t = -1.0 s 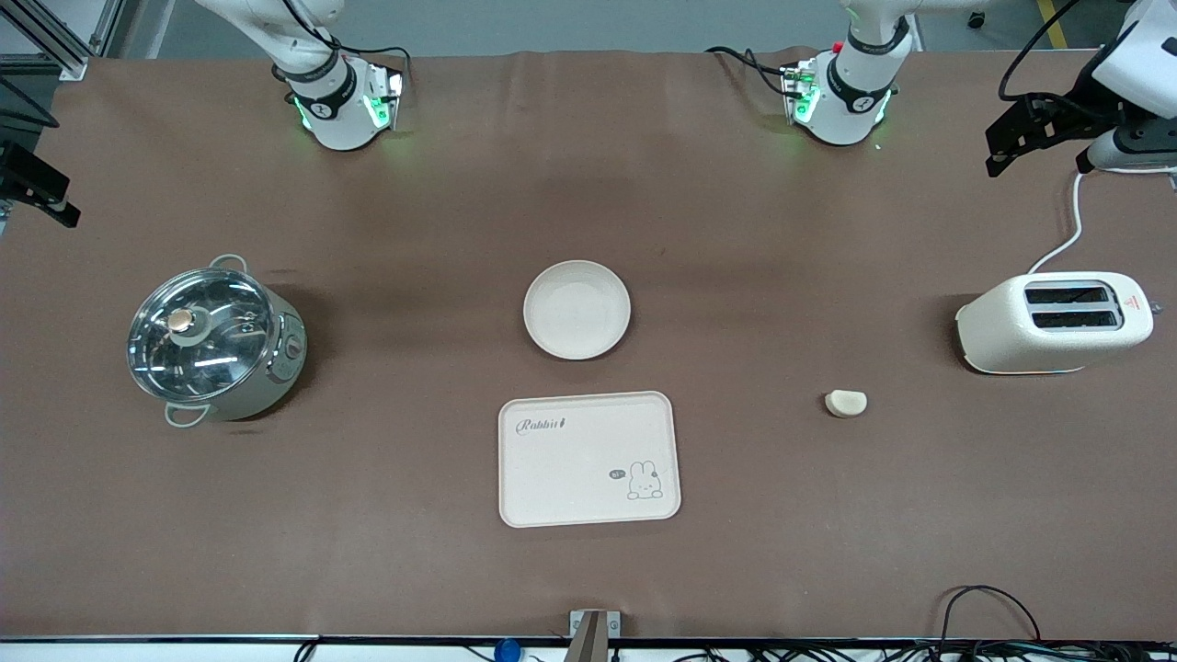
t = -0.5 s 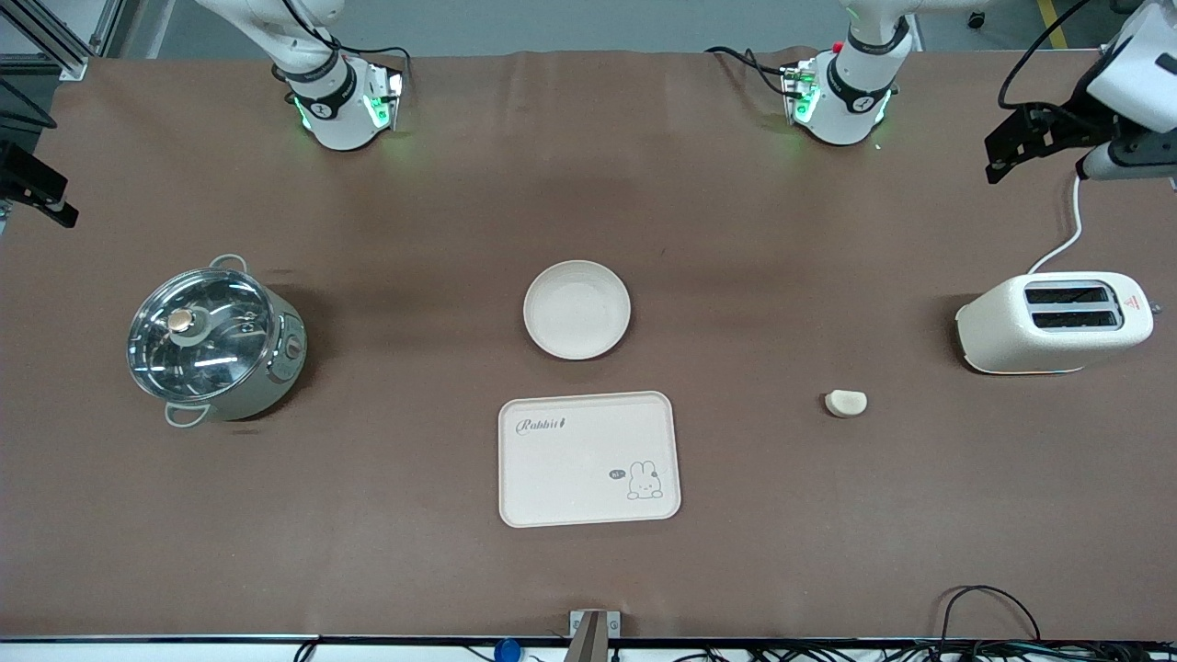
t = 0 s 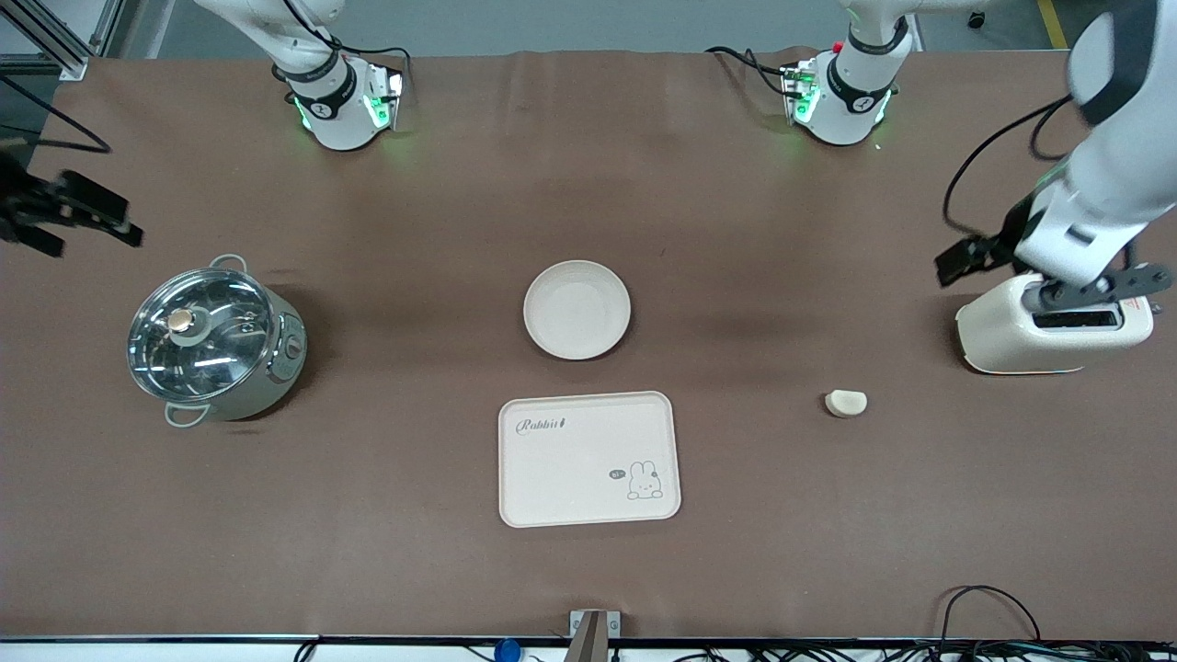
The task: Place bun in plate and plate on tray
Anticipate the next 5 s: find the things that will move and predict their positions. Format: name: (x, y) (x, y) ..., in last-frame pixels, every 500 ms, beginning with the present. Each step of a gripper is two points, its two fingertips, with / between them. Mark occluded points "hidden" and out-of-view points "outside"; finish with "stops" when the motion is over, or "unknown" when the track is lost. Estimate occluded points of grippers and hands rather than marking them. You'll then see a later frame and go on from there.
small white bun: (846, 403) (846, 403) (846, 403) (846, 403) hidden hidden hidden hidden (587, 316) (618, 362) (605, 432)
round cream plate: (577, 309) (577, 309) (577, 309) (577, 309) (577, 309) (577, 309) (577, 309) (574, 309) (576, 314) (605, 357) (594, 425)
robot's left gripper: (946, 279)/(1014, 267) (865, 362)/(910, 336) (829, 408)/(863, 380) (829, 417)/(855, 395) (812, 411)/(822, 403) (685, 365)/(695, 356) (587, 315)/(599, 305) (574, 320)/(600, 298) (619, 351)/(657, 317) (807, 357)/(864, 327) (949, 312)/(1025, 292)
robot's right gripper: (65, 250)/(138, 240) (204, 322)/(265, 310) (324, 343)/(375, 331) (415, 326)/(460, 317) (467, 311)/(509, 305) (496, 307)/(534, 303) (503, 311)/(533, 309) (514, 315)/(528, 314) (525, 317)/(527, 316) (553, 351)/(555, 351) (540, 415)/(542, 415)

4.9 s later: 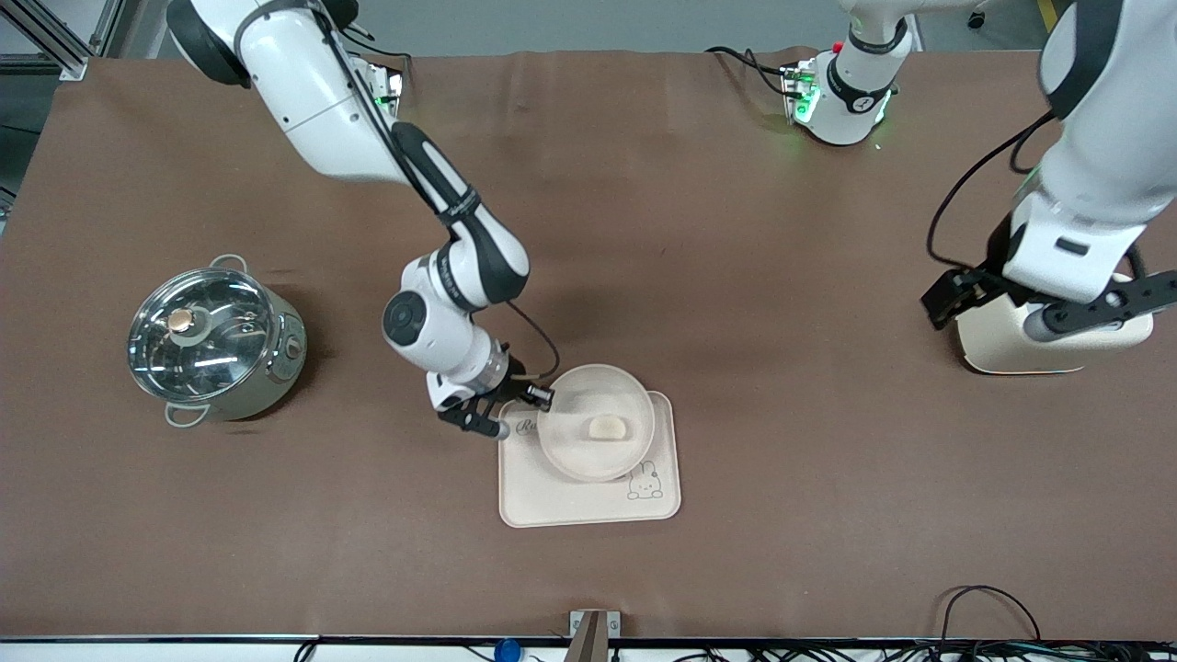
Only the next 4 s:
small white bun: (607, 428) (596, 447) stops
round cream plate: (596, 421) (585, 442) (585, 447) stops
robot's left gripper: (935, 325)/(1007, 303) (1003, 221)/(1085, 213) (985, 178)/(1068, 174) (986, 185)/(1068, 182) (984, 191)/(1066, 189) stops
robot's right gripper: (546, 406)/(547, 406) (536, 425)/(538, 426) (536, 430)/(538, 431) (532, 434)/(536, 436) (514, 433)/(549, 445) (409, 403)/(455, 417) (207, 320)/(264, 330) (73, 245)/(149, 253) (4, 180)/(90, 186)

